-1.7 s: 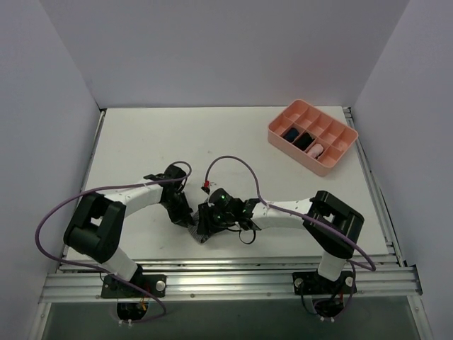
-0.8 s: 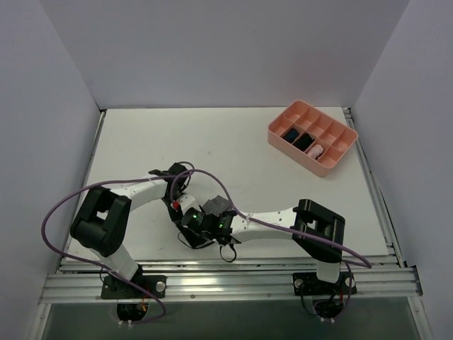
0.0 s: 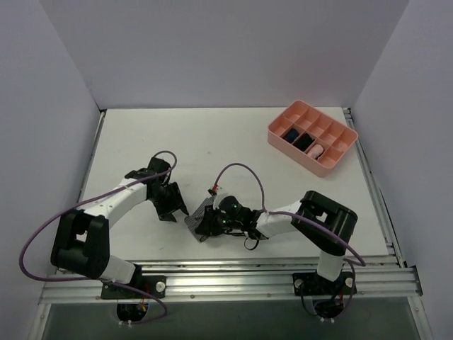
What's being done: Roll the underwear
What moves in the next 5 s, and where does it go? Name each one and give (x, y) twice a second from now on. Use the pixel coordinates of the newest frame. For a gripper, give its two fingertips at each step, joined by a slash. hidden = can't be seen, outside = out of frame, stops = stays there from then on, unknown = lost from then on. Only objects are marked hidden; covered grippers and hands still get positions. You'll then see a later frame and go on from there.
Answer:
grey striped underwear: (205, 218) (205, 217) (205, 217) (206, 218) (209, 218) (212, 216) (213, 216) (207, 218) (199, 220) stops
robot's left gripper: (176, 220)/(188, 213) (176, 230)/(189, 223) (178, 227)/(191, 219) (186, 223)/(190, 221) (191, 222)/(195, 220) (194, 222)/(197, 220) (194, 223)/(197, 221) (177, 221)/(187, 214) (177, 223)/(188, 216) (178, 227)/(189, 220) (184, 226)/(188, 224)
robot's right gripper: (200, 232)/(201, 231) (197, 232)/(198, 232) (196, 232)/(197, 232) (195, 231)/(197, 231) (197, 228)/(204, 225) (190, 231)/(198, 224) (194, 235)/(201, 228) (200, 229)/(201, 228) (195, 230)/(196, 229) (191, 234)/(192, 233) (191, 233)/(196, 231)

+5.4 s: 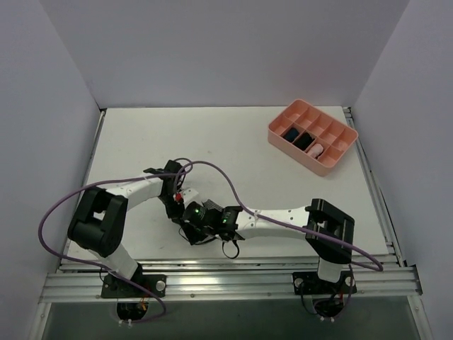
grey striped underwear: (201, 219) (203, 219) (204, 218) (197, 218) (192, 218) (193, 219) (197, 220) (199, 217) (199, 217) (190, 219) (186, 219)
robot's left gripper: (188, 226)/(191, 225) (188, 227)/(191, 225) (187, 228)/(191, 226) (176, 219)/(187, 212) (175, 225)/(186, 218) (180, 226)/(188, 221) (185, 224)/(193, 220) (186, 225)/(193, 221) (186, 225)/(193, 221) (173, 218)/(185, 212) (169, 225)/(182, 218)
robot's right gripper: (188, 234)/(196, 228) (191, 239)/(198, 232) (194, 235)/(195, 233) (195, 233)/(197, 232) (189, 234)/(191, 233) (188, 234)/(192, 232) (193, 228)/(201, 222) (190, 233)/(197, 225) (193, 231)/(195, 229) (187, 231)/(189, 229) (183, 233)/(185, 231)

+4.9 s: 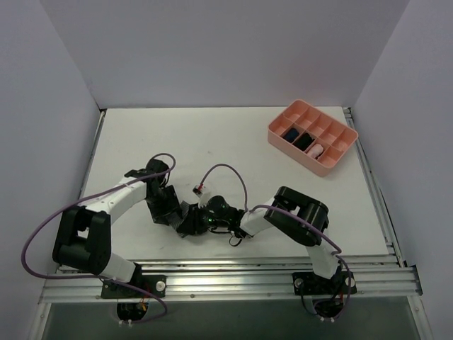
grey striped underwear: (185, 219) (189, 219) (192, 217) (193, 217) (196, 216) (194, 218) (191, 219) (194, 218) (204, 216) stops
robot's left gripper: (169, 224)/(182, 218) (180, 222)/(184, 220) (185, 221)/(189, 219) (185, 222)/(189, 220) (182, 221)/(191, 217) (172, 215)/(183, 209) (175, 216)/(187, 210) (184, 216)/(190, 213) (195, 214)/(198, 213) (198, 217)/(201, 216) (198, 217)/(201, 216)
robot's right gripper: (183, 233)/(185, 232) (188, 231)/(194, 229) (191, 232)/(202, 222) (183, 230)/(192, 219) (191, 226)/(194, 224) (196, 225)/(198, 224) (193, 226)/(195, 226) (192, 226)/(194, 225) (200, 221)/(208, 217) (189, 229)/(197, 220) (196, 230)/(204, 221)

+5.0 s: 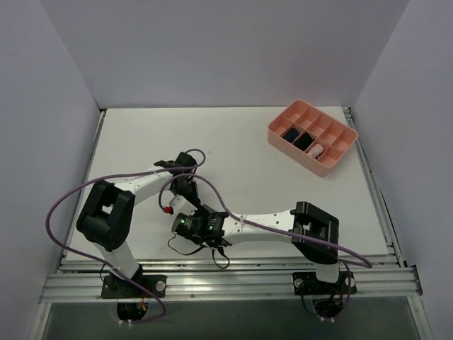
robot's left gripper: (198, 217)/(201, 216) (194, 217)/(200, 215) (165, 211)/(176, 205) (179, 215)/(189, 209) (189, 214)/(199, 208) (196, 211)/(202, 208) (201, 210)/(207, 207) stops
robot's right gripper: (196, 230)/(204, 221) (204, 227)/(204, 227) (202, 216)/(202, 216) (203, 217)/(203, 217) (204, 218)/(204, 218) (204, 219)/(204, 219) (203, 214)/(209, 214) (215, 210)/(228, 208) (209, 211)/(222, 207) (209, 212)/(217, 209) (211, 213)/(211, 213)

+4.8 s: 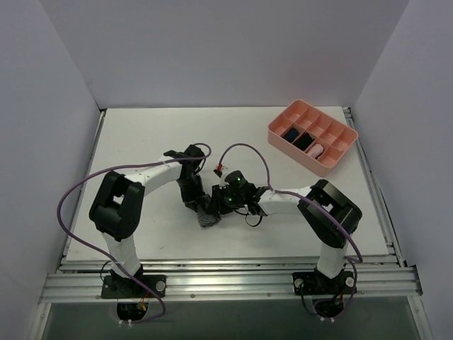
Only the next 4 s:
grey striped underwear: (208, 212) (210, 215) (219, 197) (259, 149) (306, 126) (331, 130) hidden hidden (340, 127)
robot's left gripper: (199, 212)/(205, 210) (190, 202)/(202, 197) (179, 193)/(191, 187) (185, 197)/(196, 191) (191, 199)/(202, 193) (193, 200)/(203, 194) (193, 201)/(204, 194) (193, 201)/(203, 194) (193, 193)/(204, 187)
robot's right gripper: (209, 213)/(210, 213) (214, 217)/(215, 217) (224, 201)/(225, 201) (256, 155)/(256, 155) (317, 117)/(317, 117) (339, 133)/(339, 133) (339, 136)/(339, 136) (338, 133)/(339, 134) (339, 120)/(345, 125)

